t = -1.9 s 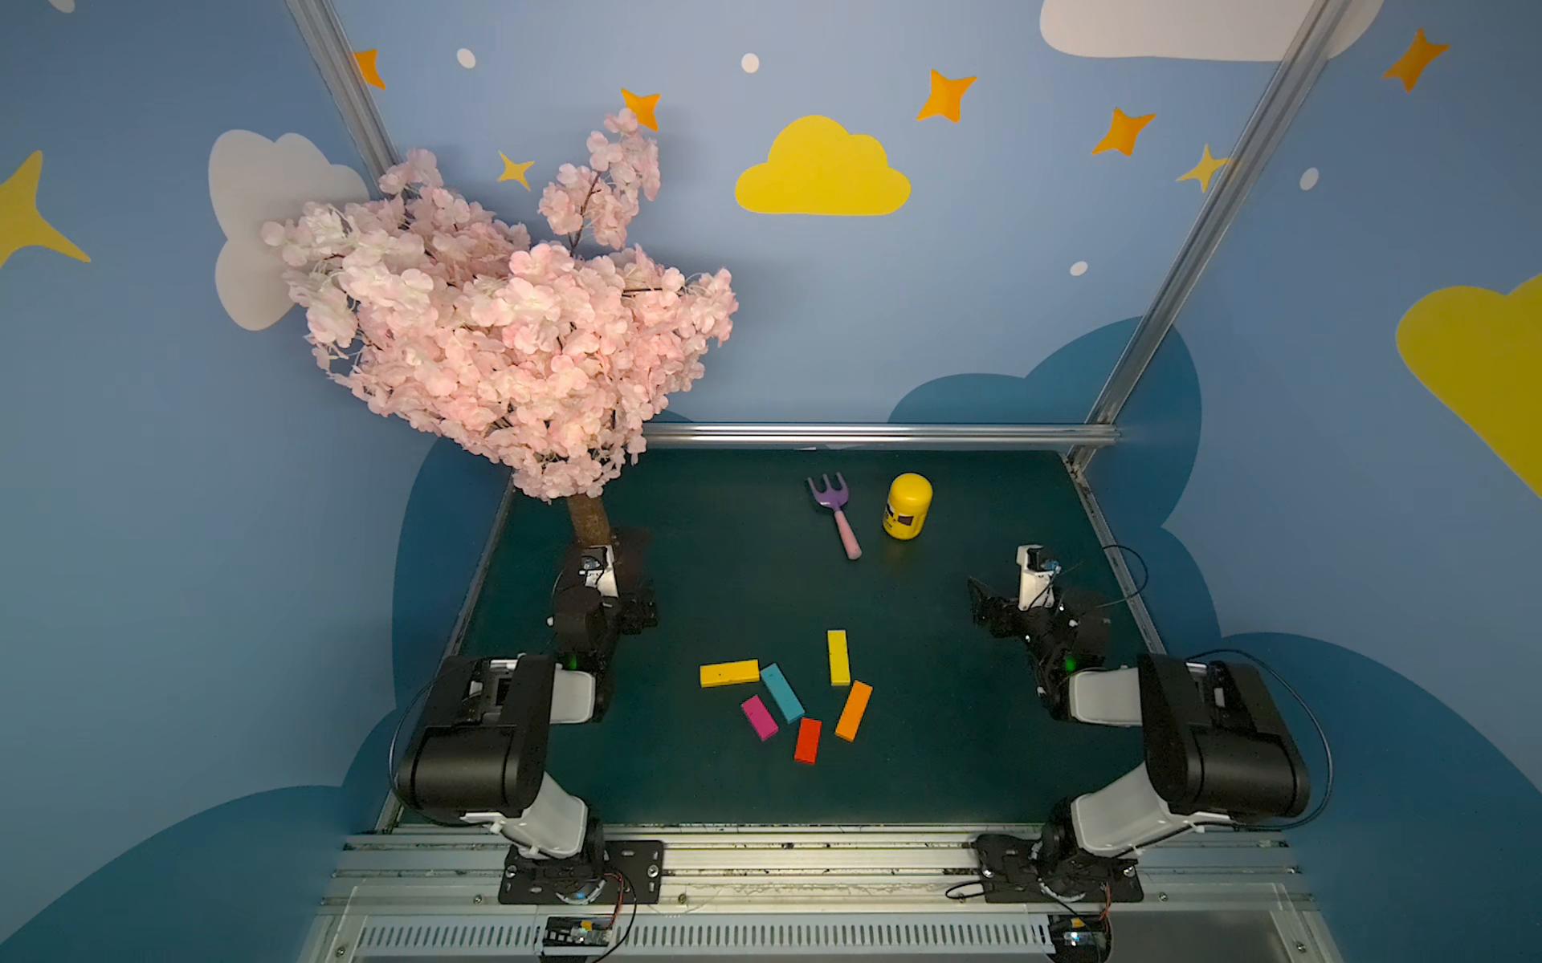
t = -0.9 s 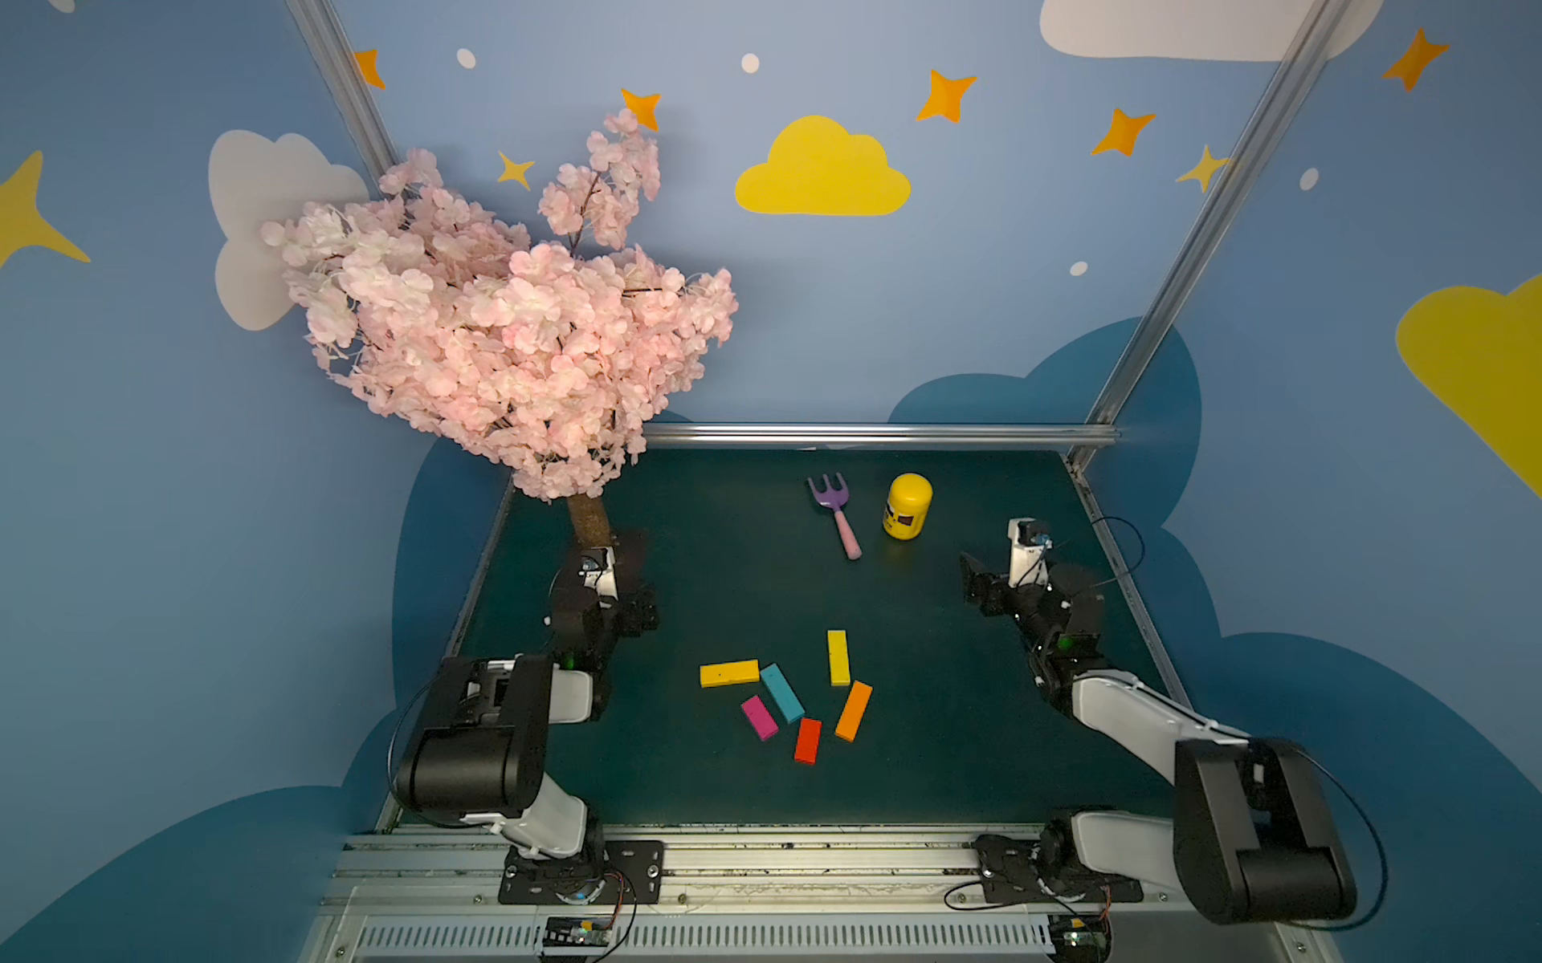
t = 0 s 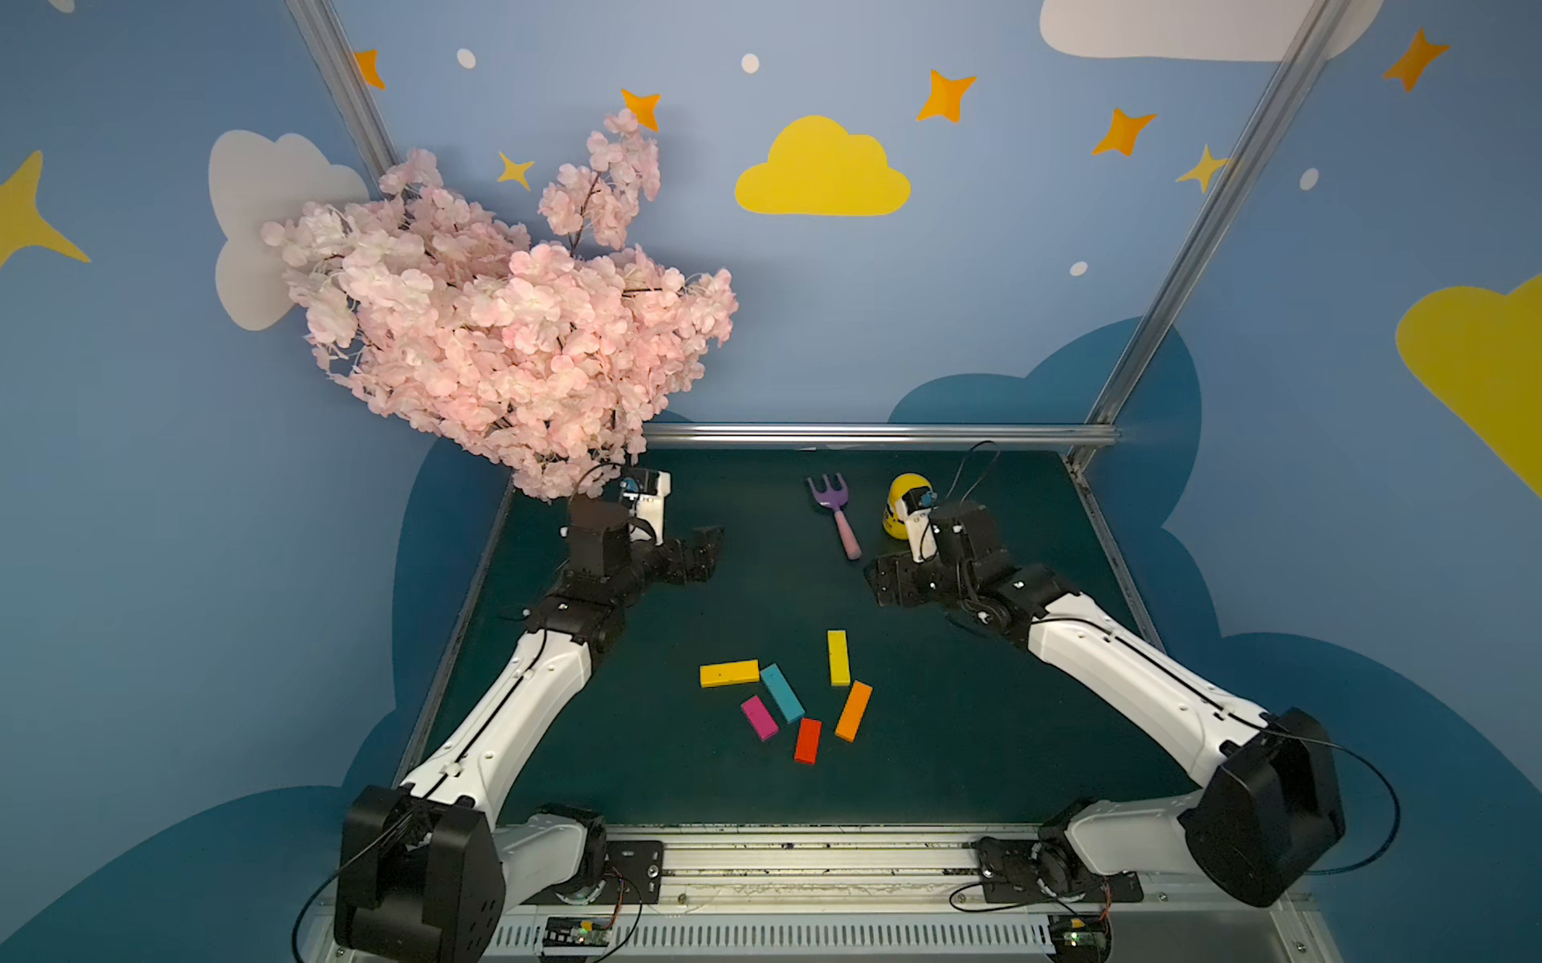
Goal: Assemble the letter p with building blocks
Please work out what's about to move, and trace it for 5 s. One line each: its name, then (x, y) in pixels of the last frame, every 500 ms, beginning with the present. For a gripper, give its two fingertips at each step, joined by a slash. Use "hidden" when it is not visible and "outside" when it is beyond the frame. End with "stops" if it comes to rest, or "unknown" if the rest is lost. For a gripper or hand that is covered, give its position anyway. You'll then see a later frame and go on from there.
yellow block: (838, 657) (838, 657) (838, 657) (838, 657) (839, 649) (842, 625) (824, 611) stops
left gripper: (718, 563)/(723, 530) (720, 603)/(730, 571) (720, 617)/(736, 586) (721, 619)/(738, 590) (725, 617)/(739, 588) (725, 603)/(736, 572) (728, 595)/(738, 564) (728, 592)/(738, 561) (728, 594)/(737, 563) (726, 590)/(733, 559) (723, 581)/(730, 550)
right gripper: (872, 597)/(867, 566) (859, 637)/(824, 630) (857, 653)/(817, 653) (853, 654)/(822, 654) (853, 642)/(828, 648) (853, 618)/(838, 634) (832, 603)/(825, 622) (832, 608)/(827, 627) (834, 616)/(829, 635) (834, 595)/(829, 621) (844, 594)/(818, 583)

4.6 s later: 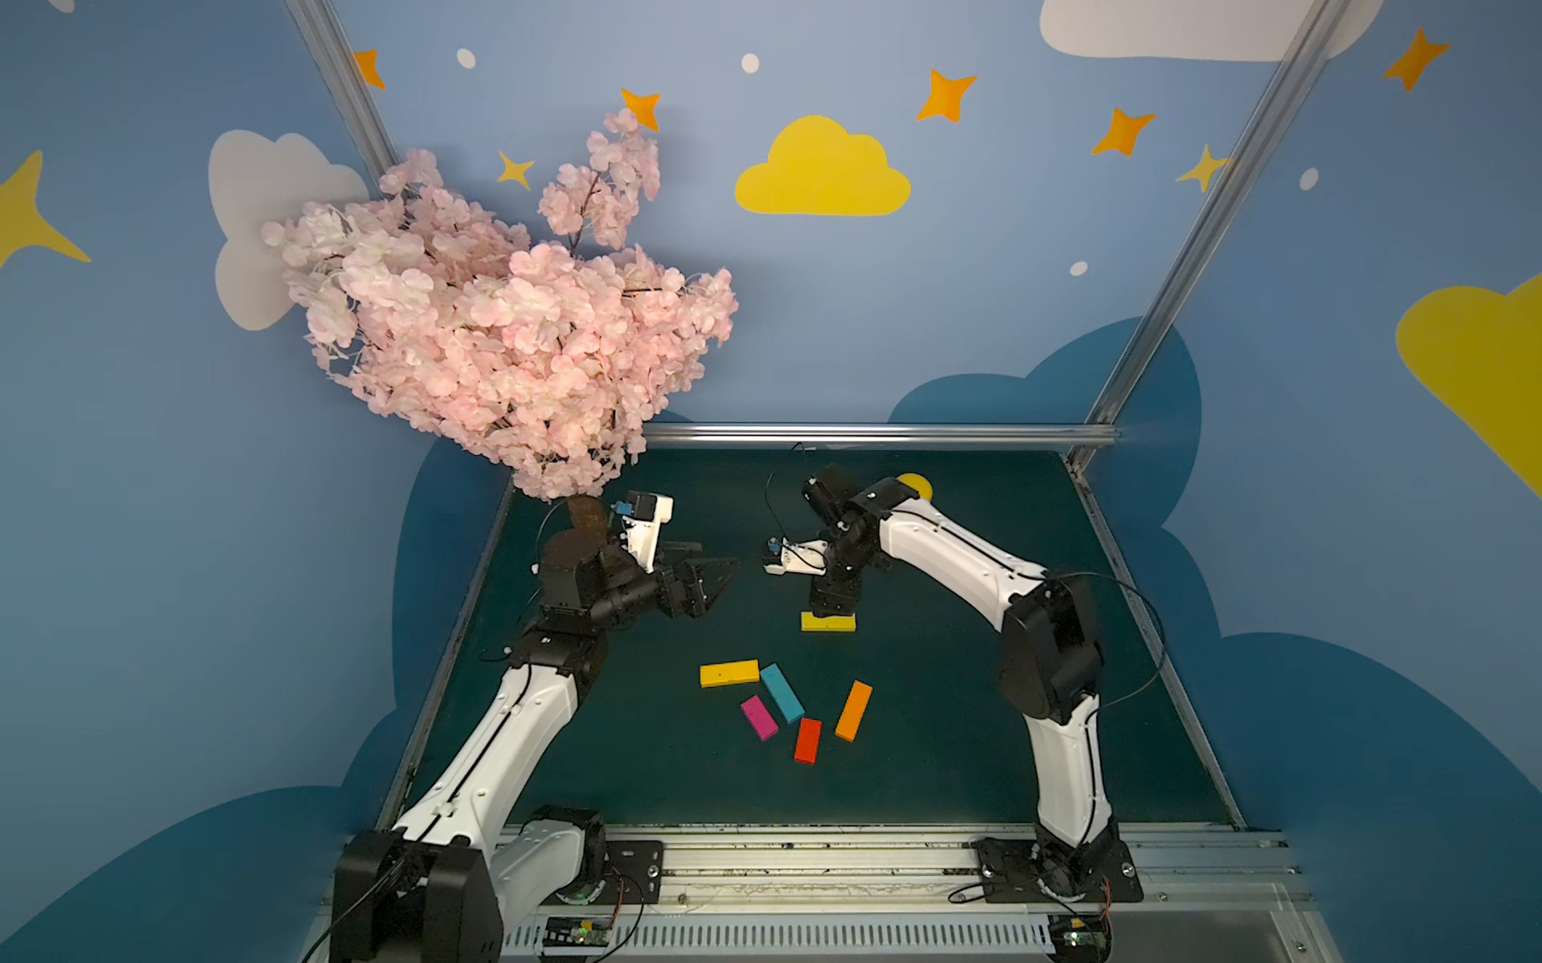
orange block: (853, 710) (853, 710) (853, 710) (853, 710) (853, 710) (855, 712) (857, 713) (868, 677) (875, 654) (872, 645) (872, 642)
left gripper: (725, 590)/(732, 559) (723, 580)/(730, 549) (728, 580)/(737, 549) (732, 590)/(744, 559) (732, 592)/(744, 561) (732, 592)/(744, 561) (735, 594)/(747, 563) (737, 599)/(751, 570) (746, 615)/(762, 588) stops
right gripper: (834, 592)/(829, 619) (846, 595)/(817, 578) (884, 677)/(848, 672) (877, 715)/(834, 703) (876, 734)/(836, 724) (868, 728)/(838, 720) (872, 723)/(843, 720) (883, 691)/(854, 691) (889, 664)/(862, 664) (887, 652)/(860, 652) (887, 649)/(858, 649)

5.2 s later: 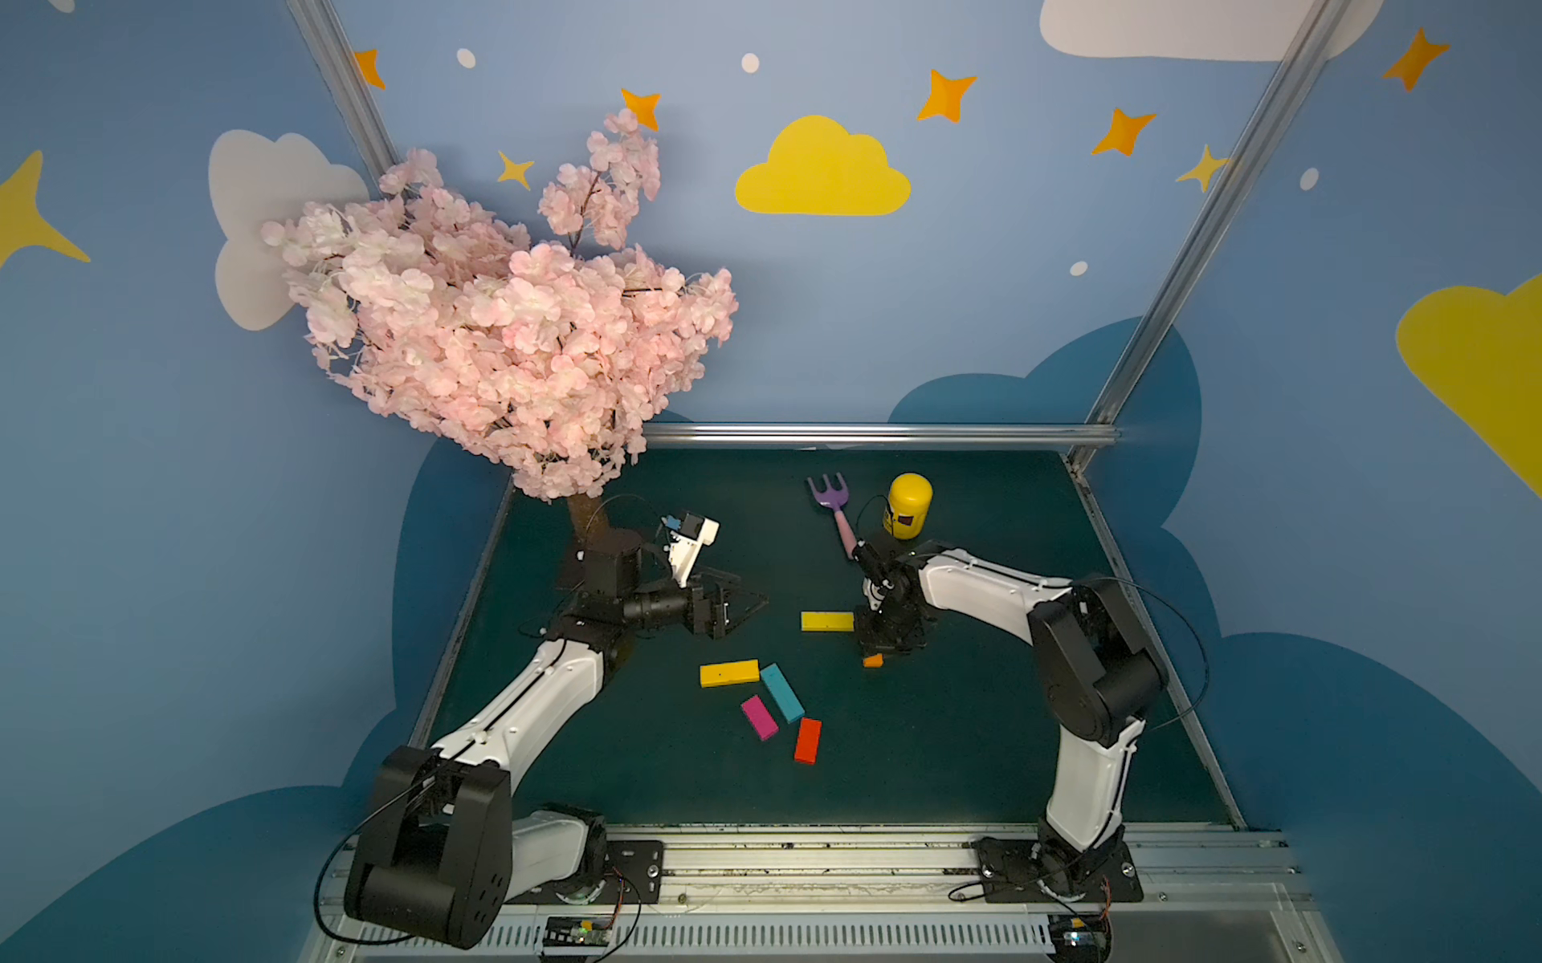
left gripper: (749, 621)/(766, 595) (749, 621)/(766, 595) (749, 621)/(766, 595) (749, 621)/(766, 595) (749, 621)/(766, 595) (748, 613)/(764, 587) (738, 606)/(754, 579) (726, 600)/(741, 572) stops
right gripper: (887, 648)/(858, 648) (884, 648)/(857, 648) (884, 647)/(855, 647) (883, 646)/(852, 646) (888, 647)/(847, 647) (880, 662)/(839, 662) (851, 673)/(811, 678) (818, 680)/(779, 692) (799, 685)/(766, 699) (796, 686)/(771, 701) (810, 686)/(789, 702)

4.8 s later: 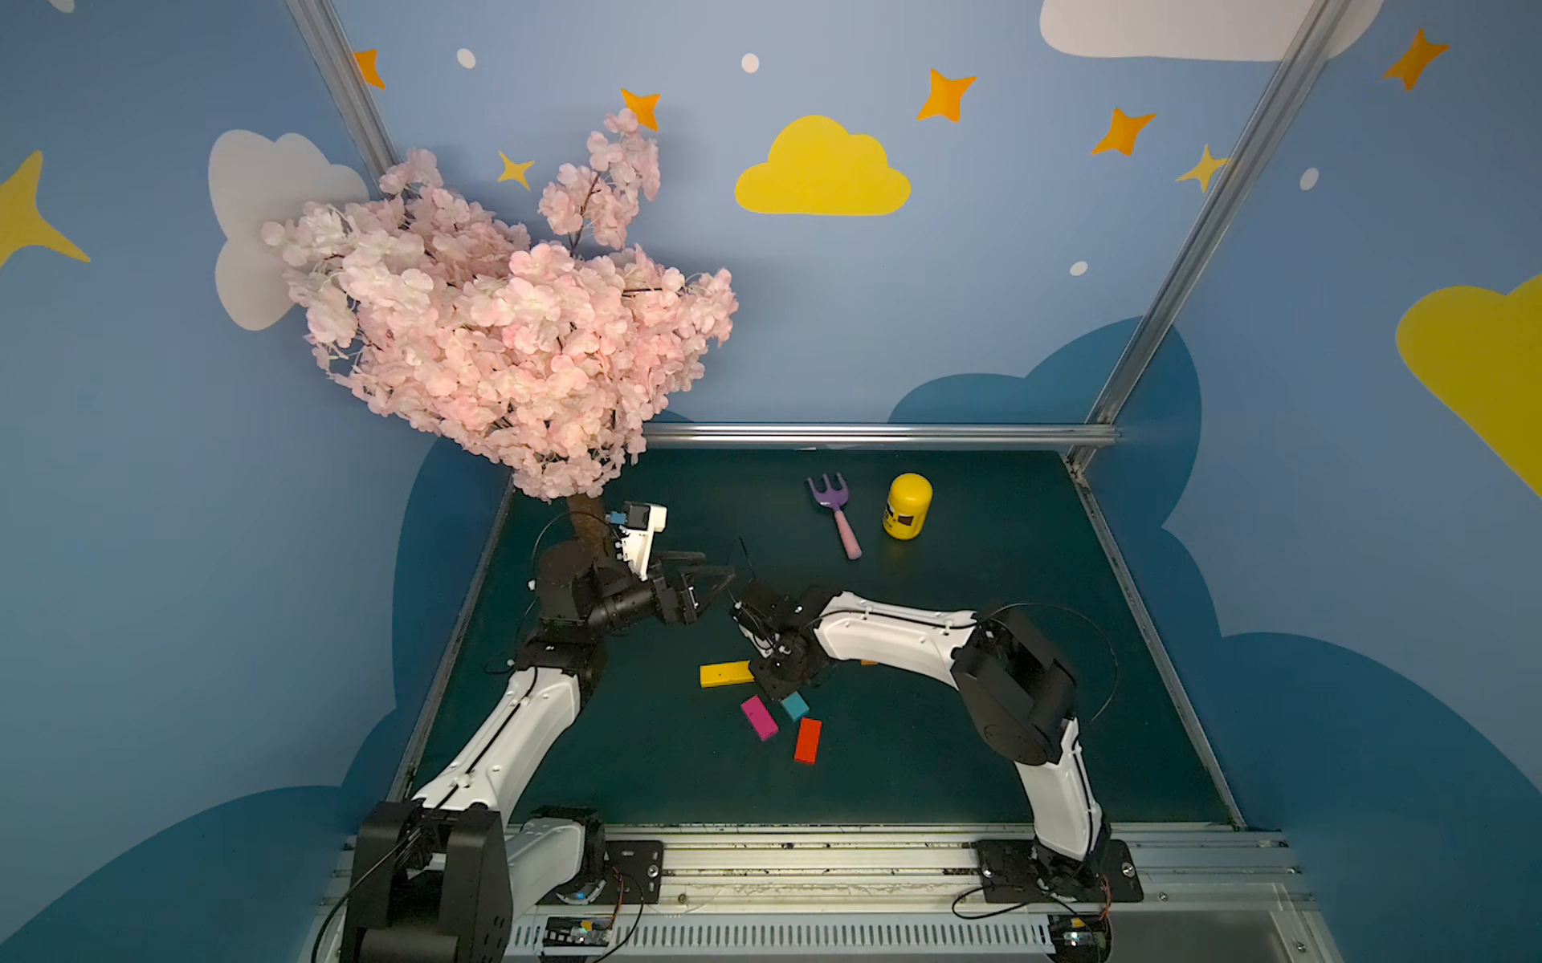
teal block: (785, 693) (823, 696) (850, 698) (856, 698) (850, 687) stops
right gripper: (798, 686)/(773, 701) (829, 686)/(812, 703) (851, 686)/(841, 705) (854, 686)/(849, 707) (850, 675)/(845, 696) stops

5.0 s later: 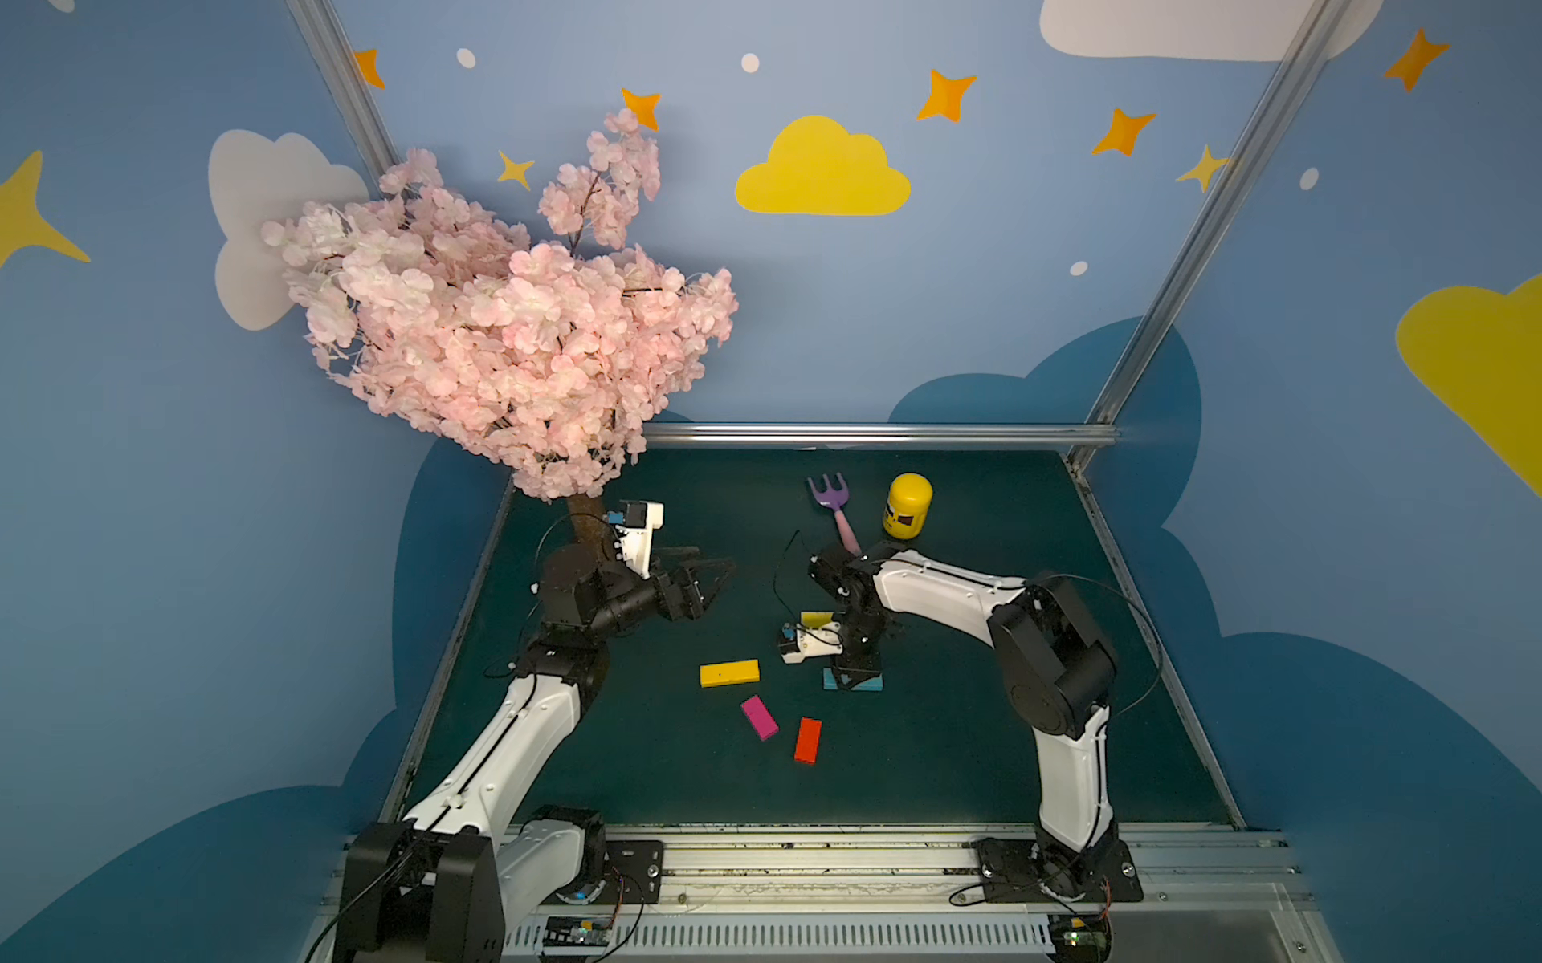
left gripper: (720, 592)/(732, 563) (720, 592)/(732, 563) (720, 592)/(732, 563) (720, 592)/(732, 563) (720, 593)/(732, 564) (723, 596)/(736, 566) (737, 607)/(753, 576) (751, 660)/(778, 634) (741, 698)/(772, 671) (729, 697)/(745, 665) (718, 696)/(718, 660)
right gripper: (851, 667)/(846, 689) (851, 667)/(846, 689) (851, 667)/(846, 689) (851, 666)/(846, 688) (851, 659)/(846, 683) (849, 646)/(843, 679) (848, 606)/(836, 630) (884, 603)/(870, 588) (898, 614)/(881, 587) (908, 613)/(892, 584) (918, 612)/(903, 580)

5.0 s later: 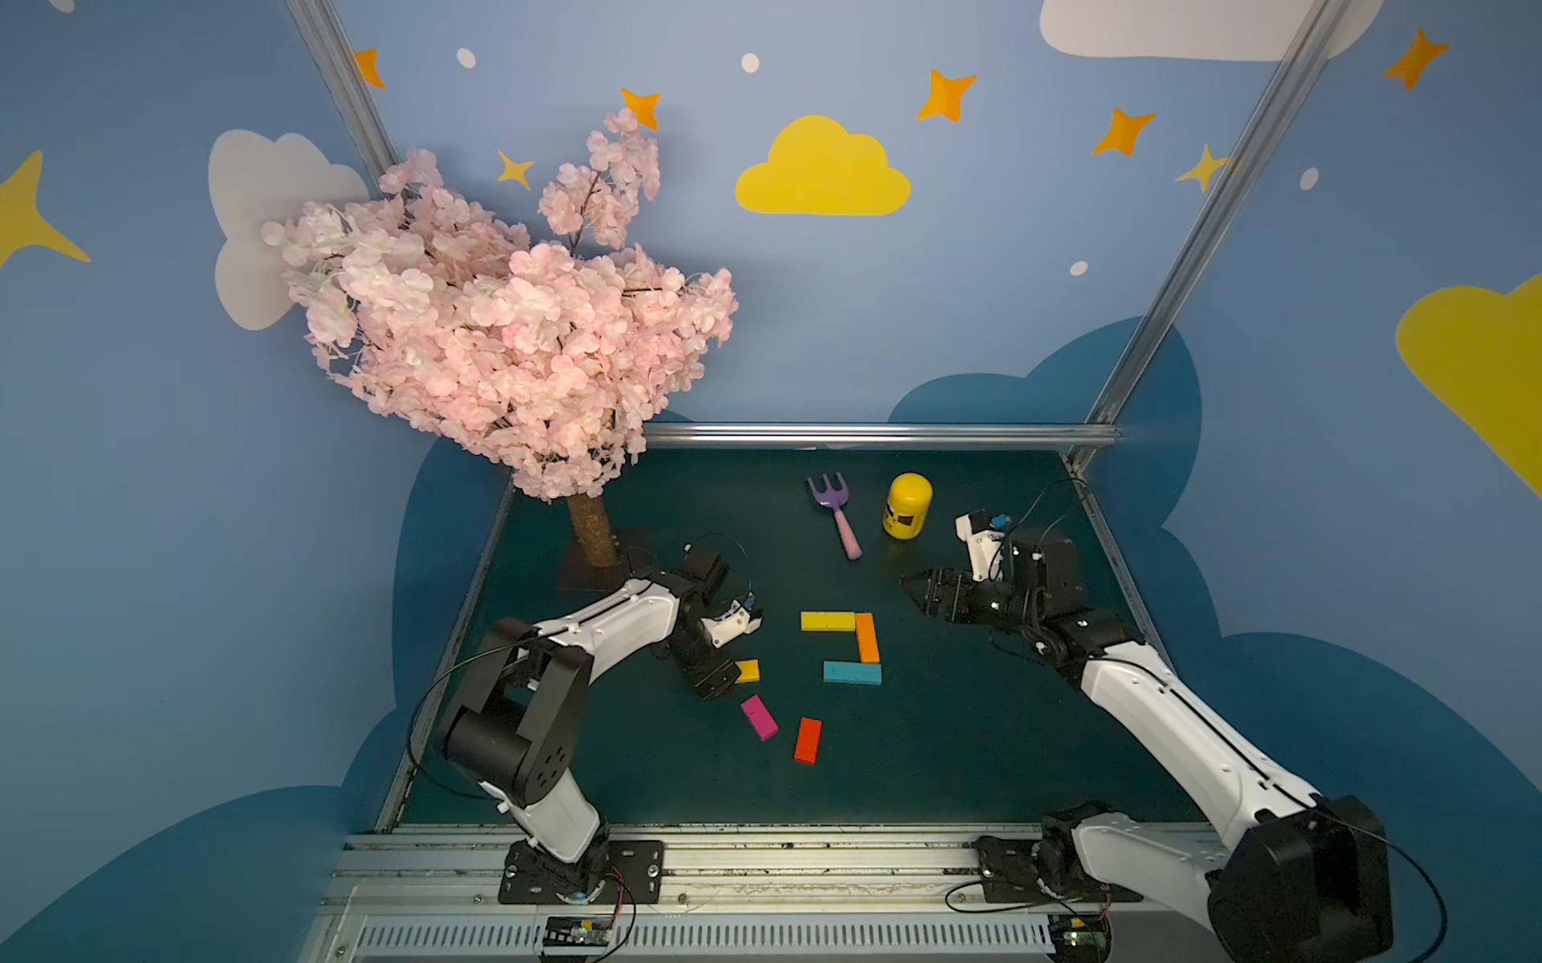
yellow block: (728, 674) (736, 667) (745, 660) (759, 656) (791, 665) stops
left gripper: (718, 696)/(718, 660) (729, 687)/(723, 658) (740, 679)/(728, 656) (758, 674)/(740, 658) (803, 688)/(780, 679) (804, 680)/(778, 677) (800, 670)/(773, 671) (798, 661)/(772, 663) stops
right gripper: (918, 612)/(903, 580) (921, 613)/(906, 583) (923, 615)/(909, 585) (925, 617)/(911, 588) (927, 618)/(913, 589) (926, 614)/(912, 585) (925, 610)/(911, 581) (927, 603)/(913, 572) (936, 597)/(921, 567) (942, 591)/(929, 562) (945, 585)/(933, 556)

